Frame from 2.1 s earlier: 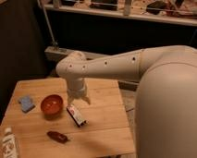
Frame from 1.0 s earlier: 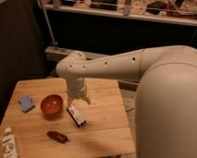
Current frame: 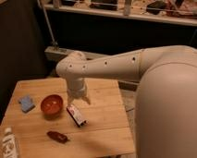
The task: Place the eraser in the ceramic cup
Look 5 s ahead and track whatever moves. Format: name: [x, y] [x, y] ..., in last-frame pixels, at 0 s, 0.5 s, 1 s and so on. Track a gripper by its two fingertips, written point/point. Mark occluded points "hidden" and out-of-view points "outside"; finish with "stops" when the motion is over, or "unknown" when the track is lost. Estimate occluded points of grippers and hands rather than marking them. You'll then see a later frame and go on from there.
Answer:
robot's right gripper: [70, 104]/[89, 102] [68, 103]/[88, 100] [60, 106]/[77, 97] [62, 111]/[77, 100] [63, 112]/[78, 101] [62, 113]/[77, 102] [62, 113]/[77, 103] [63, 113]/[76, 103] [63, 114]/[76, 103] [63, 112]/[76, 102] [63, 111]/[76, 102]

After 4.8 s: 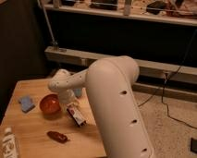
robot's right gripper: [63, 112]/[76, 102] [66, 109]/[73, 104] [69, 108]/[73, 105] [68, 109]/[74, 105] [68, 109]/[75, 104] [66, 110]/[76, 103] [65, 109]/[75, 102] [65, 109]/[76, 102] [65, 108]/[76, 102] [63, 105]/[74, 99] [63, 104]/[74, 98]

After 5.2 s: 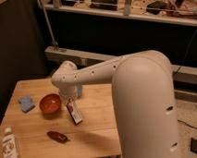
black and white eraser: [74, 112] [75, 112] [74, 109] [68, 102] [64, 92] [67, 81] [72, 78] [74, 80] [74, 81] stops
robot's right gripper: [63, 104]/[74, 97] [65, 104]/[76, 97] [70, 101]/[72, 100] [66, 94]/[68, 93] [63, 82]/[64, 81] [67, 69]/[68, 69] [73, 68]/[74, 68] [75, 70]/[76, 70] [75, 72]/[76, 72] stops

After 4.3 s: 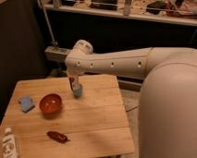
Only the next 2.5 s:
black and white eraser: [74, 81] [75, 82] [75, 82] [76, 83] [77, 84] [77, 84]

